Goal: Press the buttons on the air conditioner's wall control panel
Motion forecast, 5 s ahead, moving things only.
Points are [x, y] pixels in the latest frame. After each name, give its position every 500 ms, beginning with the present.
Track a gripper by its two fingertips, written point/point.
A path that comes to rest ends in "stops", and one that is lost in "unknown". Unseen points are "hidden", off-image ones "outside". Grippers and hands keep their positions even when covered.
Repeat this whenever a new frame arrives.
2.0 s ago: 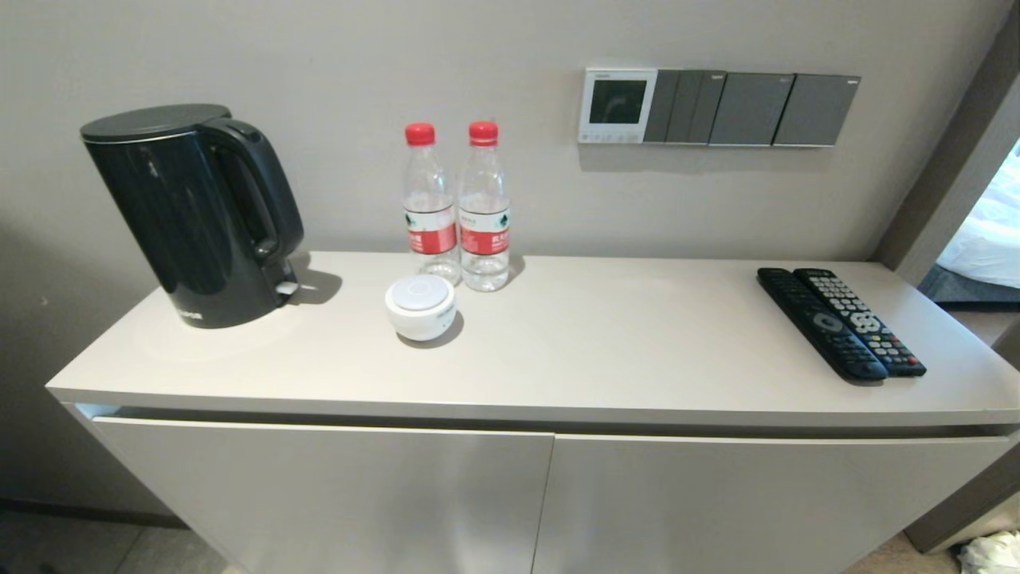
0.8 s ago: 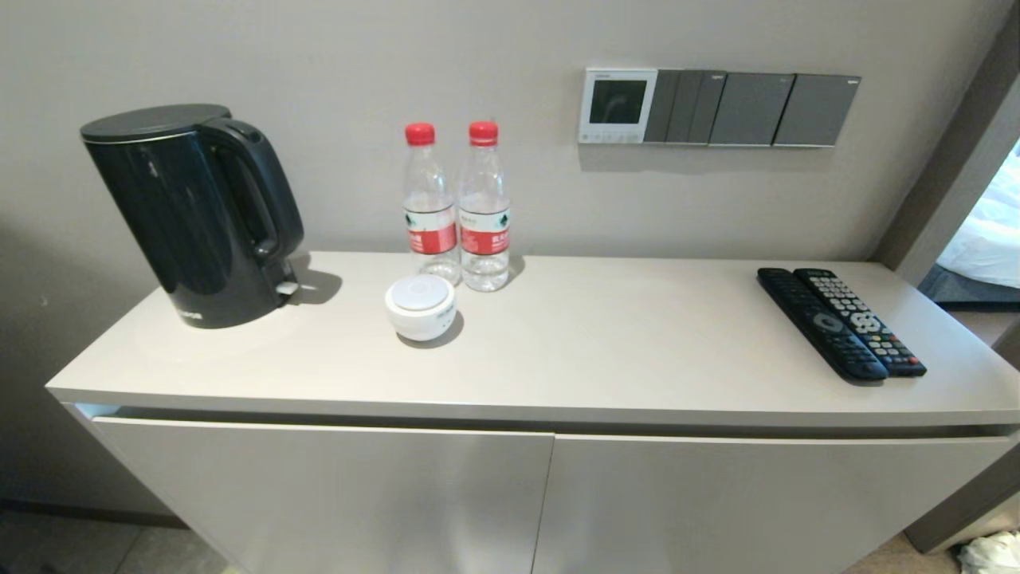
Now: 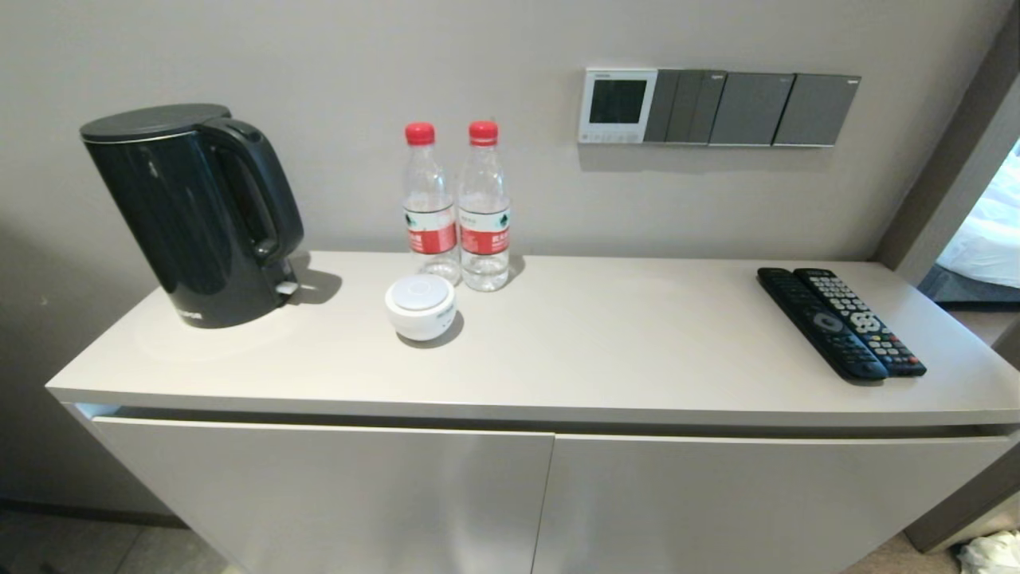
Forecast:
robot's right gripper: outside [925, 145]/[929, 145] [731, 98]/[734, 99] [666, 123]/[669, 123] [647, 133]/[650, 134] [641, 131]/[643, 131] [638, 133]/[641, 133] [634, 125]/[637, 125] [640, 135]/[642, 135] stops

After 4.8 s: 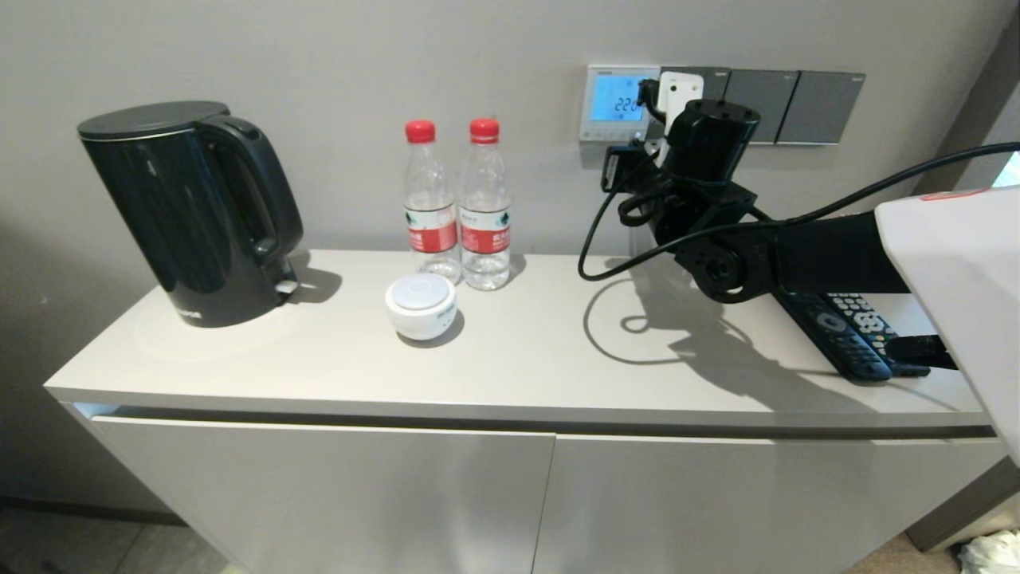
robot's right gripper: [639, 137]/[642, 137] [626, 131]/[628, 131] stops

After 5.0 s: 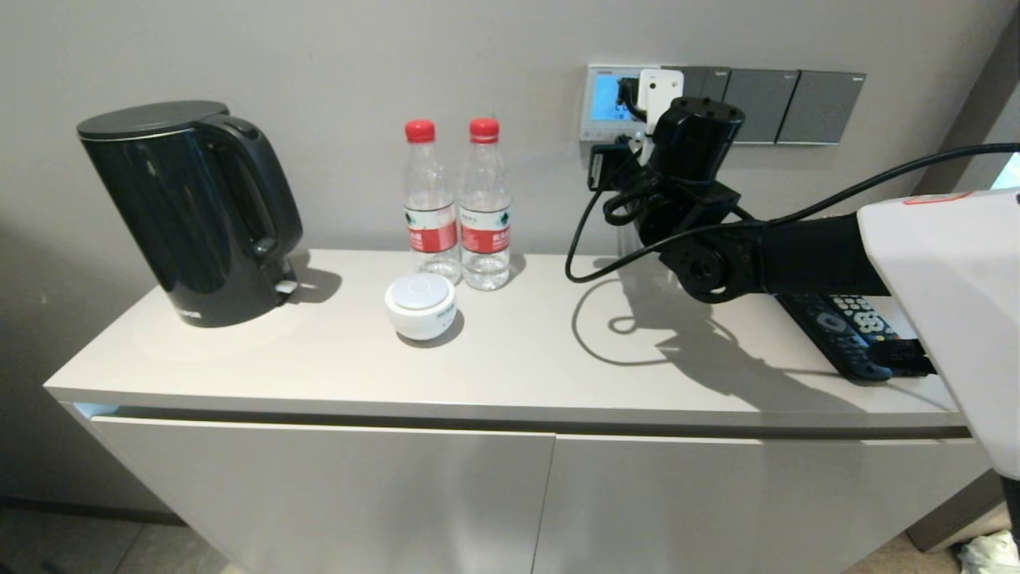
robot's right gripper: [622, 133]/[624, 132] [623, 136]/[625, 136] [615, 123]/[618, 123] [618, 124]/[620, 124] [665, 122]/[668, 122] [869, 173]/[872, 173] outside outside outside outside outside

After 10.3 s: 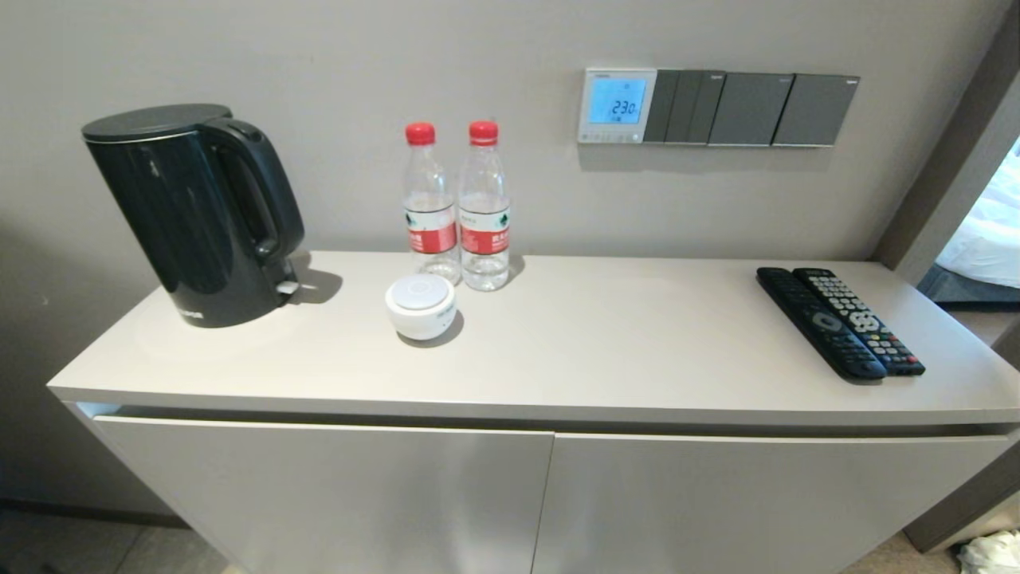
robot's right gripper: outside outside [936, 103]/[940, 104] [746, 66]/[750, 66] [658, 112]/[661, 112] [638, 121]/[641, 121] [635, 124]/[638, 124] [634, 130]/[637, 130] [644, 127]/[646, 127] [641, 126]/[644, 126] [634, 131]/[636, 131]

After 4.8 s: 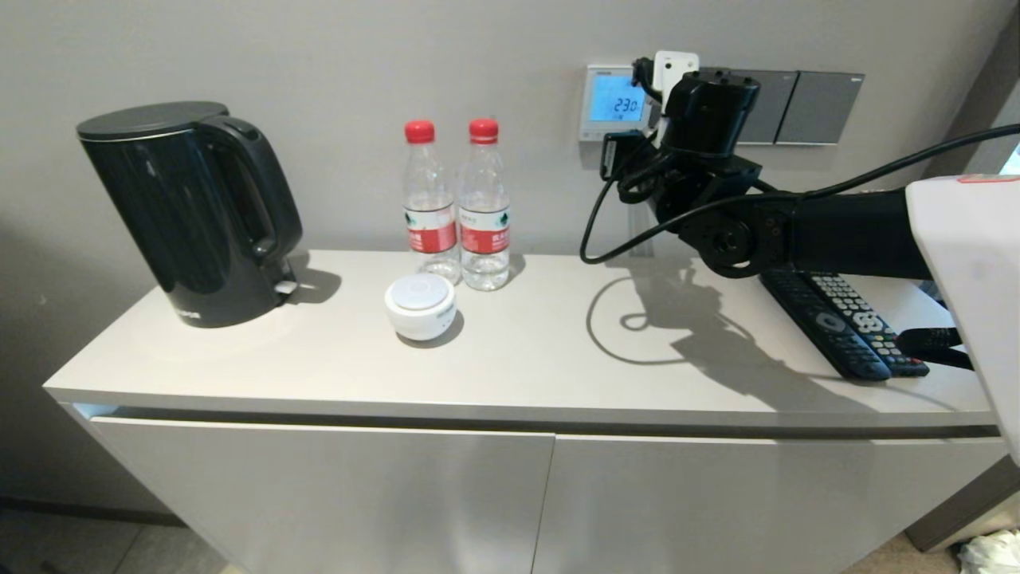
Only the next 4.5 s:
robot's right gripper: [636, 128]/[638, 128] [635, 132]/[638, 132] [637, 125]/[639, 125] [640, 130]/[643, 130] [636, 134]/[639, 134] [639, 127]/[642, 127] [669, 99]/[672, 99] [755, 84]/[759, 84] [932, 261]/[936, 261] outside

